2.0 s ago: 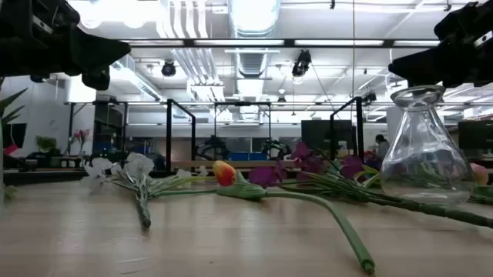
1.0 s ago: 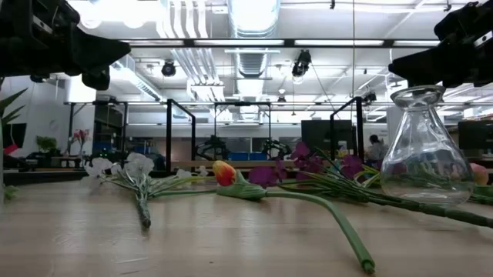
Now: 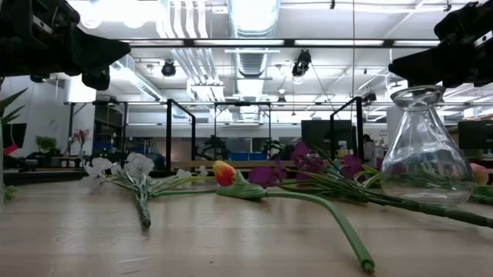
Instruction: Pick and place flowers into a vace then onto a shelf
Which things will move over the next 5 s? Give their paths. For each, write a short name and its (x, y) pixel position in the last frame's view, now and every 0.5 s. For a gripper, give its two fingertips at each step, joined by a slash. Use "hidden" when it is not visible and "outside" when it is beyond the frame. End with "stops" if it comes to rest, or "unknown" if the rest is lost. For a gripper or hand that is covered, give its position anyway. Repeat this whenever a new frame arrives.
robot's right gripper: (391, 65)/(389, 68) (391, 65)/(389, 68) (391, 65)/(389, 68) (391, 65)/(389, 68) (391, 65)/(389, 68) (391, 65)/(389, 67) (391, 61)/(388, 63) (392, 58)/(387, 64) (388, 53)/(379, 69) (396, 15)/(385, 38) (391, 32)/(390, 54)

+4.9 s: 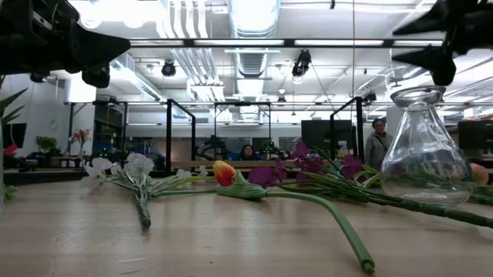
clear glass vase: (426, 153) (426, 153) (426, 153) (426, 153) (426, 153) (426, 153) (426, 153) (426, 153) (403, 153) (393, 151) (384, 150)
robot's right gripper: (392, 35)/(390, 57) (378, 16)/(379, 39) (383, 21)/(393, 39) (380, 28)/(395, 46) (392, 26)/(410, 44) (409, 29)/(427, 47) (460, 73)/(480, 83) (486, 128)/outside (462, 165)/(485, 161) (471, 167)/outside (474, 161)/outside

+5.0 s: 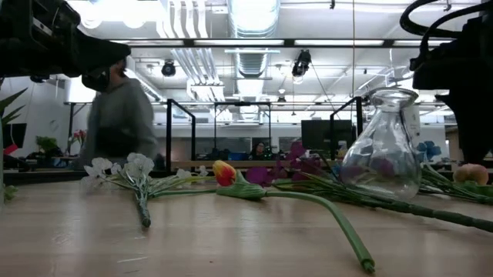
clear glass vase: (384, 150) (384, 151) (384, 151) (384, 151) (384, 151) (384, 151) (384, 151) (388, 151) (413, 151) (422, 142) (420, 154)
robot's right gripper: (474, 161)/outside (461, 133)/(488, 136) (415, 91)/(434, 102) (375, 30)/(375, 53) (378, 88)/(373, 96) (381, 105)/(374, 108) (380, 109)/(374, 111) (383, 111)/(378, 114) (404, 104)/(394, 109) (410, 99)/(398, 104) (411, 119)/(398, 120)

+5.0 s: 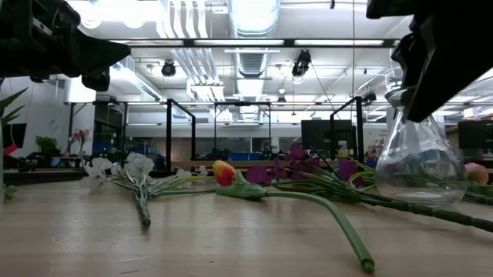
clear glass vase: (420, 154) (420, 154) (420, 154) (416, 154) (408, 153) stops
pink tulip: (479, 182) (479, 182) (479, 182) (479, 182) (479, 182) (479, 182) (479, 182) (478, 178) (475, 162) (459, 116) (438, 62)
robot's right gripper: (411, 119)/(398, 120) (383, 36)/(378, 60) (439, 62)/(454, 78) (491, 131)/outside outside outside outside outside outside outside (438, 18)/(438, 18)

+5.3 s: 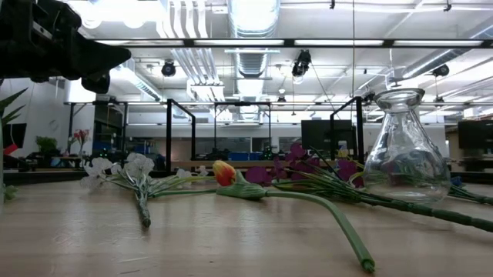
pink tulip: hidden hidden hidden (378, 34) (374, 46) (370, 59) (368, 66) (366, 65) (369, 66) stops
robot's right gripper: outside outside outside outside outside outside (339, 7)/(339, 7) (343, 13)/(339, 19) outside outside (378, 25)/(378, 41)

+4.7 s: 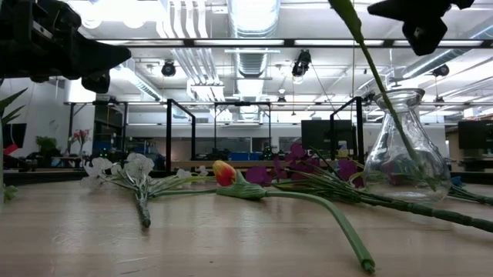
clear glass vase: (406, 152) (406, 152) (406, 152) (394, 153) (383, 153) stops
pink tulip: (374, 68) (372, 68) (371, 68) (362, 69) (352, 71) stops
blue flower bunch: (420, 175) (420, 175) (420, 175) (420, 175) (420, 175) (420, 175) (420, 175) (415, 176) (408, 166) (396, 133) (370, 80)
purple flower bunch: (342, 185) (342, 185) (342, 185) (339, 187) (335, 188) (335, 188) (335, 188) (335, 188) (334, 190) (332, 193) (332, 194)
robot's right gripper: outside/(369, 10) (397, 59)/(401, 70) (437, 123)/(452, 128) (433, 157)/(455, 155) (436, 173)/(459, 169) (443, 172)/(464, 168) (441, 185)/(460, 183) (446, 196)/(460, 195) (470, 191)/(471, 191) (463, 153)/(464, 153) (423, 89)/(423, 89)

